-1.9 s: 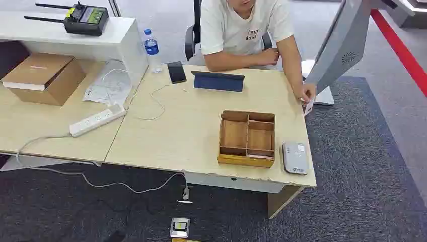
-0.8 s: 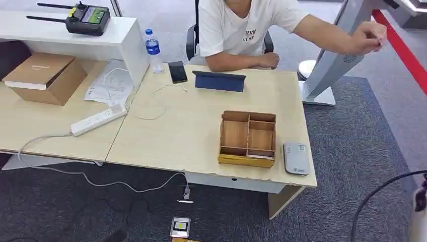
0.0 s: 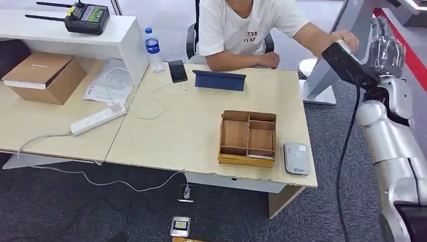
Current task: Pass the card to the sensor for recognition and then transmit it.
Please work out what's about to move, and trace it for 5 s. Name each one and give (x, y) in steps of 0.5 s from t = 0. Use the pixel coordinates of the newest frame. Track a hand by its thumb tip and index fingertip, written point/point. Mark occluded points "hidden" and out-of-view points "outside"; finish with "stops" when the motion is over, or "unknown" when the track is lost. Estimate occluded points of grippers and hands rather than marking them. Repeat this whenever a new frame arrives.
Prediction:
white ID card: (344, 47) (328, 53) (329, 57) (330, 58) (335, 68) (350, 100) (335, 121) (319, 141) (313, 154) (314, 161) (315, 157)
robot hand: (359, 57)/(374, 19) (338, 60)/(350, 29) (334, 61)/(333, 44) (331, 62)/(328, 55) (335, 72)/(331, 63) (350, 104)/(347, 94) (335, 125)/(332, 115) (321, 146)/(318, 137) (316, 159)/(312, 149) (317, 166)/(314, 156) (318, 162)/(316, 153)
human hand on the right: (342, 48)/(351, 48) (327, 51)/(336, 53) (324, 51)/(332, 53) (312, 58)/(318, 59) (274, 94)/(280, 98) (274, 110)/(279, 112) (273, 110)/(279, 112) (273, 110)/(278, 112) (272, 110)/(277, 112) (272, 110)/(277, 112) (275, 116)/(281, 119)

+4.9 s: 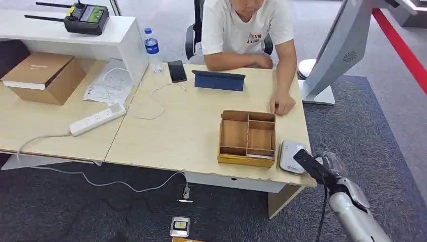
white ID card: (313, 162) (326, 140) (334, 90) (306, 83) (282, 78) (279, 81) (270, 95) (269, 93) stops
robot hand: (316, 166)/(314, 158) (328, 144)/(326, 134) (336, 94)/(332, 82) (308, 87)/(306, 77) (285, 82)/(285, 72) (278, 82)/(283, 66) (261, 88)/(277, 57) (252, 110)/(263, 85) (256, 151)/(264, 118) (250, 168)/(259, 131) (252, 163)/(265, 129)
human hand on the right: (272, 110)/(278, 112) (286, 137)/(293, 145) (287, 138)/(294, 148) (282, 104)/(288, 110) (279, 76)/(284, 80) (277, 79)/(282, 83) (269, 89)/(273, 93) (265, 90)/(271, 95) (273, 102)/(278, 105) (273, 105)/(278, 108) (272, 106)/(277, 109)

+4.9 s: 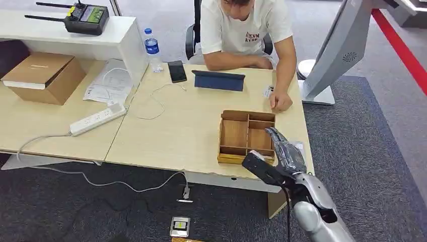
white key card: (259, 156) (259, 156) (259, 156) (259, 156) (259, 156) (259, 156) (260, 154) (280, 116) (305, 68) hidden hidden
robot hand: (252, 162)/(266, 129) (251, 163)/(263, 130) (249, 164)/(260, 131) (254, 164)/(266, 134) (254, 164)/(265, 135) (256, 162)/(260, 146) (258, 159)/(258, 151) (278, 120)/(276, 111) (302, 73)/(298, 61) (280, 42)/(295, 49) (266, 28)/(291, 49)
human hand on the right: (272, 106)/(278, 109) (272, 106)/(277, 110) (272, 107)/(276, 110) (272, 107)/(276, 110) (272, 107)/(276, 110) (272, 107)/(276, 110) (272, 107)/(276, 110) (274, 85)/(280, 92) (277, 57)/(284, 68) (281, 58)/(291, 66) (280, 68)/(290, 74)

